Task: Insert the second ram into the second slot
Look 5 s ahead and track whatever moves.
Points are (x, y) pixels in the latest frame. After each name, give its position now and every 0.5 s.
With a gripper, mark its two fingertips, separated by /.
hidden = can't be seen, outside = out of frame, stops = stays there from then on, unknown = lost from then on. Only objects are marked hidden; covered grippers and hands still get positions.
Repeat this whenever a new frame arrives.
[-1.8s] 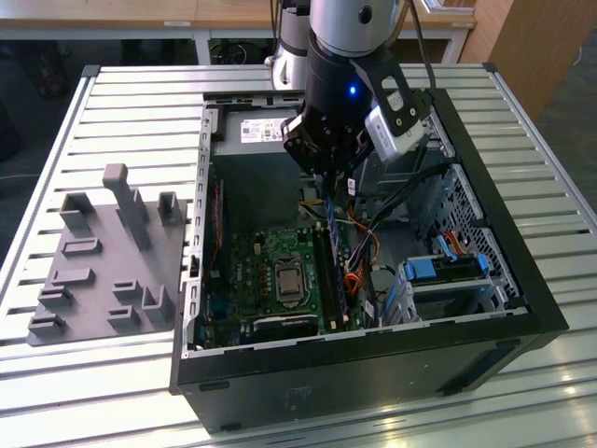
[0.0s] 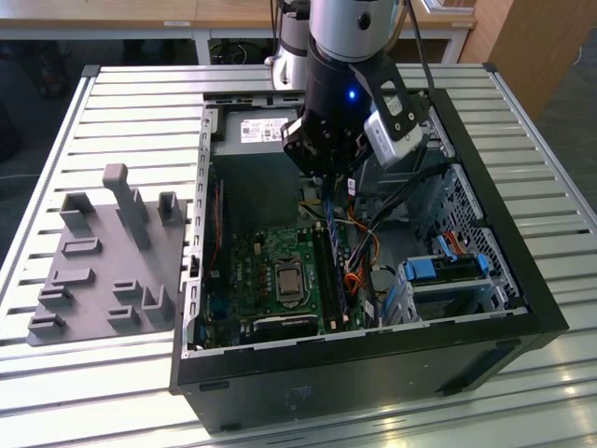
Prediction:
blue RAM stick: (330, 210) (330, 211) (330, 212) (329, 213) (329, 214) (329, 217) (328, 221) (328, 223) (328, 226) stops
black robot gripper: (325, 202)/(333, 202) (324, 203)/(333, 203) (324, 204)/(333, 204) (324, 205)/(332, 205) (324, 206)/(332, 206) (324, 209)/(332, 209) (323, 212)/(331, 212) (323, 215)/(331, 215) (323, 217)/(331, 217) stops

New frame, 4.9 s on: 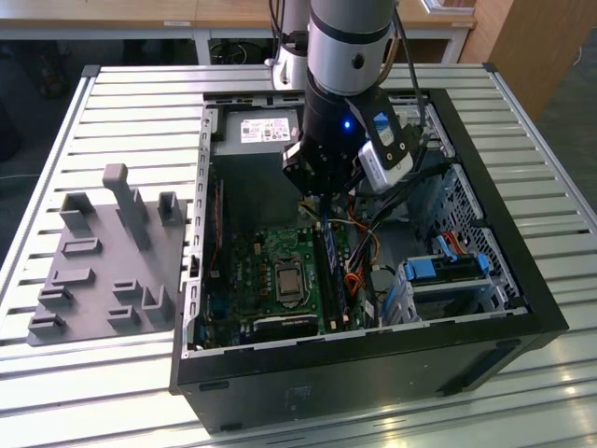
blue RAM stick: (327, 230) (327, 232) (327, 234) (326, 236) (326, 237) (326, 239) (325, 242) (325, 245) (325, 249) (325, 253) (326, 256)
black robot gripper: (322, 221)/(330, 221) (322, 224)/(330, 224) (322, 226)/(330, 226) (322, 227)/(329, 227) (321, 229)/(329, 229) (321, 231)/(329, 231) (321, 234)/(328, 234) (320, 236)/(328, 236) (320, 241)/(327, 241) (320, 246)/(328, 246) (322, 248)/(329, 248)

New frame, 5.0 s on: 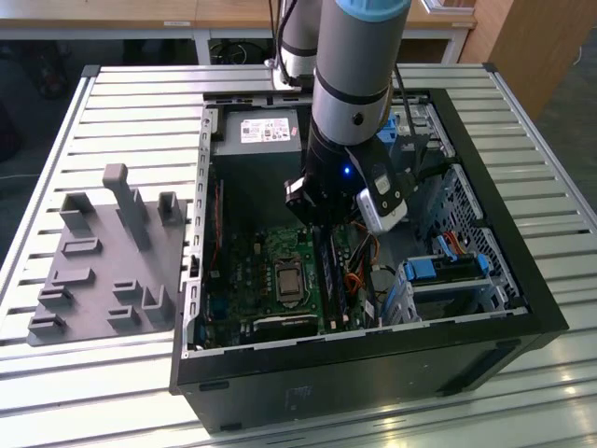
blue RAM stick: (326, 256) (327, 258) (327, 260) (327, 263) (327, 264) (327, 265) (327, 267) stops
black robot gripper: (322, 248)/(329, 248) (322, 251)/(330, 251) (323, 253)/(330, 253) (324, 255)/(331, 255) (323, 257)/(331, 257) (323, 258)/(330, 258) (323, 259)/(331, 259) (324, 262)/(331, 262) stops

